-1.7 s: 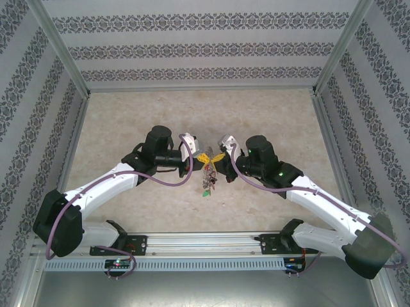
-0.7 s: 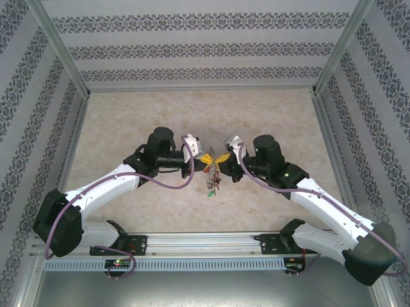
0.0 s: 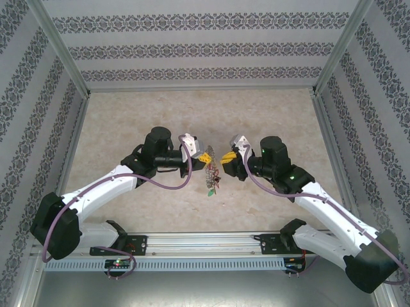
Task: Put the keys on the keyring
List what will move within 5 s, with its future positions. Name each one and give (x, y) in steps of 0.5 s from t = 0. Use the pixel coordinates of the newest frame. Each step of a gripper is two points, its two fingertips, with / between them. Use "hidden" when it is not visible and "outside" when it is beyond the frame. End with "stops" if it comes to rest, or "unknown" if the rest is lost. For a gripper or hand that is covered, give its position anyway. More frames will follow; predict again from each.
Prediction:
robot's right gripper: (220, 163)/(223, 159) (216, 165)/(218, 160) (214, 165)/(215, 162) (216, 165)/(216, 165) (216, 161)/(217, 161) (215, 160)/(215, 160) (213, 158)/(214, 157) (213, 157)/(213, 157) (219, 159)/(221, 157) (218, 165)/(222, 160) (216, 165)/(219, 159)

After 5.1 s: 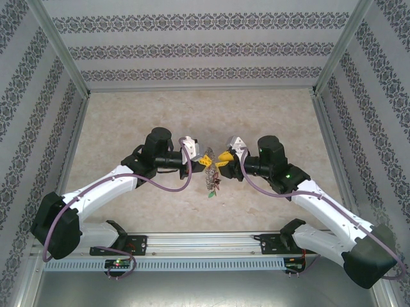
robot's right gripper: (215, 165)/(219, 159) (213, 166)/(214, 162) (213, 166)/(215, 163) (213, 167)/(215, 163) (212, 166)/(214, 162) (213, 164)/(213, 164) (213, 164)/(214, 164) (213, 168)/(213, 168) (214, 169)/(214, 169) (214, 169)/(215, 169) (220, 171)/(221, 169)

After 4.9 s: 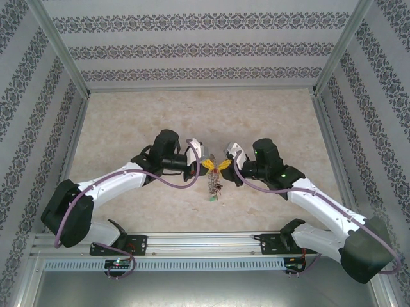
robot's right gripper: (218, 169)/(219, 168) (223, 168)/(227, 163) (219, 169)/(224, 160) (216, 173)/(220, 165) (219, 167)/(222, 161) (217, 166)/(221, 159) (216, 167)/(221, 159) (217, 166)/(218, 164) stops

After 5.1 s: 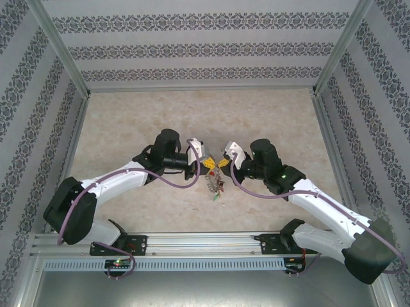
robot's right gripper: (219, 165)/(219, 165) (221, 165)/(221, 164) (222, 165)/(226, 159) (218, 165)/(221, 159) (217, 169)/(218, 165) (217, 166)/(217, 166) (216, 168)/(216, 168) (219, 170)/(220, 166) (222, 167)/(224, 159) (219, 167)/(221, 160) (219, 167)/(222, 157)

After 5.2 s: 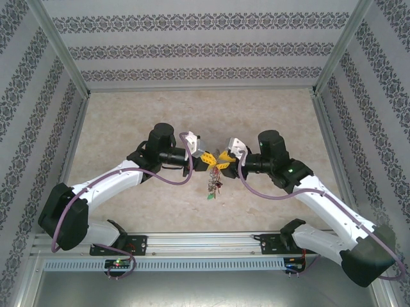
robot's right gripper: (217, 166)/(220, 158) (219, 165)/(219, 165) (220, 169)/(221, 166) (219, 167)/(221, 161) (216, 164)/(218, 160) (218, 163)/(218, 162) stops

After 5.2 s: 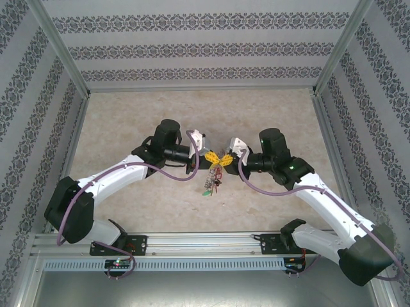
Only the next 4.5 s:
key with red tag: (218, 171) (219, 171) (217, 177) (222, 175) (226, 174) (226, 172) (223, 173) (222, 174) (222, 175) (225, 173)

